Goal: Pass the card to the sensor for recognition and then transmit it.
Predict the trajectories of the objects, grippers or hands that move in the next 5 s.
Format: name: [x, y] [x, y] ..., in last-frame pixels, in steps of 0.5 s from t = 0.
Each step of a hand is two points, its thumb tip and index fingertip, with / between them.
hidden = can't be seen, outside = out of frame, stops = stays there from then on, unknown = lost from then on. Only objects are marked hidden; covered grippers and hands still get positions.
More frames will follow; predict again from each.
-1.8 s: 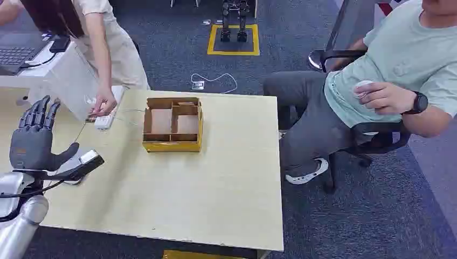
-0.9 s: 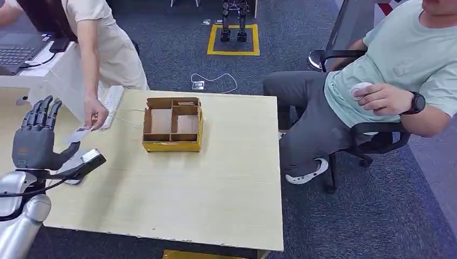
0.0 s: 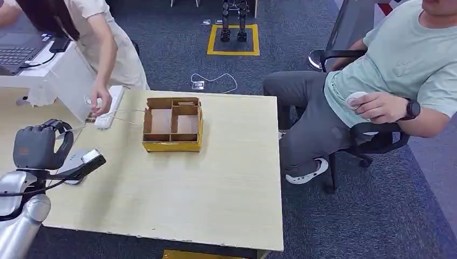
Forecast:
white card: [68, 133] [66, 134] [56, 146] [46, 158] [50, 171] [58, 176] [58, 169] [57, 167] [62, 174] hidden hidden
gray card reader: [78, 167] [78, 167] [78, 167] [78, 167] [78, 167] [78, 167] [78, 167] [78, 167] [78, 167] [78, 166] [85, 153]
round white device: [357, 102] [358, 122] [356, 134] [355, 146] [352, 147] [347, 143] [337, 144] [329, 150] [325, 156] [325, 158] [328, 146]
robot hand: [69, 134]/[71, 129] [67, 135]/[69, 130] [56, 147]/[57, 142] [46, 159]/[46, 154] [56, 171]/[56, 166] [67, 176]/[67, 170] [66, 168]/[65, 162] [64, 165]/[62, 159] [69, 172]/[68, 166] [77, 178]/[74, 173] [82, 182]/[79, 177]
human hand on the left: [94, 110]/[95, 116] [111, 59]/[113, 64] [109, 66]/[111, 70] [107, 72]/[110, 75] stops
human hand on the right: [361, 95]/[351, 104] [364, 116]/[354, 127] [362, 127]/[353, 139] [359, 139]/[352, 151] [356, 139]/[347, 151] [351, 135]/[342, 148] [341, 136]/[332, 149] [333, 143]/[324, 155] [329, 150]/[321, 161] [328, 151]/[319, 162] [331, 138]/[322, 149]

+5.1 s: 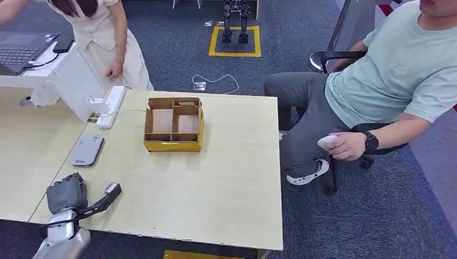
white card: hidden [44, 129] [26, 86] [53, 69] [76, 59] [101, 52] [135, 62] [141, 79] [142, 86] [139, 90] [136, 93]
round white device: [329, 142] [352, 71] [335, 48] [316, 55] [320, 58] [334, 58] [366, 58] hidden hidden hidden hidden
robot hand: [84, 183]/[80, 177] [54, 137]/[49, 133] [18, 83]/[22, 78] [39, 61]/[46, 57] [58, 67]/[49, 46] [68, 80]/[46, 40] [50, 110]/[59, 63] [37, 148]/[44, 96] [65, 167]/[80, 119] [100, 160]/[110, 115] [136, 153]/[140, 111]
human hand on the left: [107, 75]/[111, 78] [108, 72]/[111, 74] [81, 43]/[88, 54] [70, 62]/[78, 69] [86, 61]/[93, 66] [111, 53]/[116, 57] [134, 58]/[140, 61] [141, 72]/[147, 75] [139, 81]/[145, 85] [117, 100]/[125, 103] [96, 119]/[105, 121]
human hand on the right: [331, 134]/[323, 146] [359, 64]/[347, 73] [342, 41]/[329, 47] [323, 48]/[310, 55] [326, 52]/[312, 58] [340, 53]/[324, 58] [368, 54]/[355, 62] [368, 57]/[358, 65] [361, 49]/[352, 56] [351, 52]/[340, 59] [340, 55]/[328, 61]

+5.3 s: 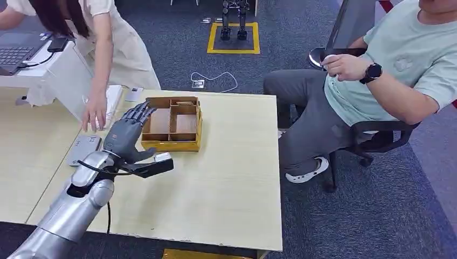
gray card reader: [84, 151] [86, 155] [88, 160] stops
round white device: [331, 62] [324, 69] [317, 78] [313, 83] [312, 87] [312, 89] [313, 90] [314, 88] [321, 85] [330, 86] [340, 81]
robot hand: [155, 150]/[156, 109] [158, 150]/[159, 111] [158, 153]/[159, 114] [153, 155]/[153, 116] [148, 152]/[147, 120] [143, 146]/[143, 130] [141, 145]/[142, 134] [142, 149]/[142, 129] [145, 157]/[140, 120] [148, 163]/[145, 126] [148, 173]/[146, 135]
human hand on the left: [85, 129]/[94, 131] [80, 152]/[93, 152] [82, 153]/[96, 155] [103, 101]/[112, 103] [118, 65]/[121, 68] [116, 71]/[119, 74] [114, 72]/[117, 75] [111, 73]/[114, 76] [116, 72]/[119, 76] [141, 70]/[146, 74] [152, 116]/[157, 120]
human hand on the right: [335, 57]/[322, 63] [327, 64]/[316, 71] [320, 72]/[309, 80] [317, 78]/[305, 87] [317, 81]/[306, 90] [317, 83]/[307, 92] [318, 83]/[307, 92] [319, 82]/[306, 91] [325, 79]/[313, 87] [334, 81]/[322, 89] [344, 76]/[332, 82]

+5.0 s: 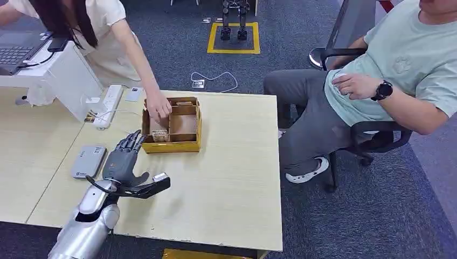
round white device: [341, 80] [342, 76] [342, 71] [336, 70] [327, 79] [323, 85] [326, 86] [323, 89] [319, 92] [315, 93] [313, 93]
robot hand: [148, 174]/[146, 136] [155, 179]/[153, 140] [160, 180]/[158, 141] [169, 178]/[166, 139] [176, 175]/[172, 135] [170, 166]/[166, 127] [162, 164]/[159, 125] [162, 166]/[161, 128] [163, 169]/[164, 132] [161, 170]/[162, 133] [158, 168]/[158, 131]
human hand on the left: [153, 119]/[158, 123] [152, 123]/[157, 128] [127, 86]/[131, 90] [111, 72]/[114, 75] [111, 75]/[114, 78] stops
human hand on the right: [344, 75]/[333, 82] [345, 71]/[334, 77] [346, 66]/[334, 72] [340, 65]/[329, 71] [332, 73]/[321, 80] [328, 79]/[318, 87] [331, 79]/[320, 87] [328, 82]/[317, 90] [324, 85]/[313, 93] [321, 86]/[309, 95] [319, 86]/[307, 95]

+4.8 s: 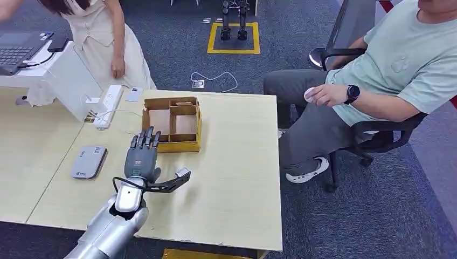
robot hand: [159, 169]/[159, 132] [156, 166]/[156, 129] [156, 163]/[154, 126] [157, 160]/[152, 123] [158, 160]/[153, 122] [159, 160]/[153, 122] [160, 159]/[155, 121] [160, 160]/[154, 122] [159, 161]/[152, 124] [157, 162]/[150, 126] [154, 159]/[150, 132]

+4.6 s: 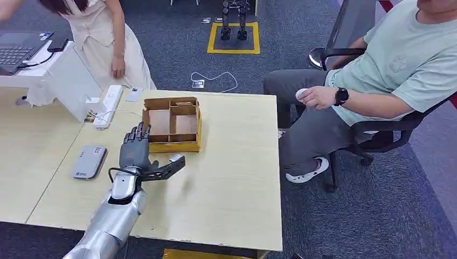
round white device: [303, 94] [304, 96] [304, 97] [304, 97] [304, 97] [304, 97] [307, 95] [311, 92] [322, 89] [322, 87] [323, 82]
robot hand: [156, 162]/[149, 126] [154, 158]/[150, 133] [151, 154]/[150, 140] [151, 155]/[150, 142] [151, 156]/[150, 142] [151, 156]/[150, 142] [152, 154]/[149, 134] [153, 151]/[147, 122] [161, 160]/[159, 129] [156, 168]/[156, 138] [156, 169]/[157, 138]
human hand on the right: [309, 89]/[298, 98] [310, 90]/[299, 99] [310, 91]/[300, 99] [310, 91]/[299, 100] [311, 91]/[300, 99] [311, 91]/[299, 100] [312, 89]/[301, 98] [316, 87]/[304, 95] [326, 83]/[314, 92] [326, 81]/[314, 89] [328, 77]/[316, 85]

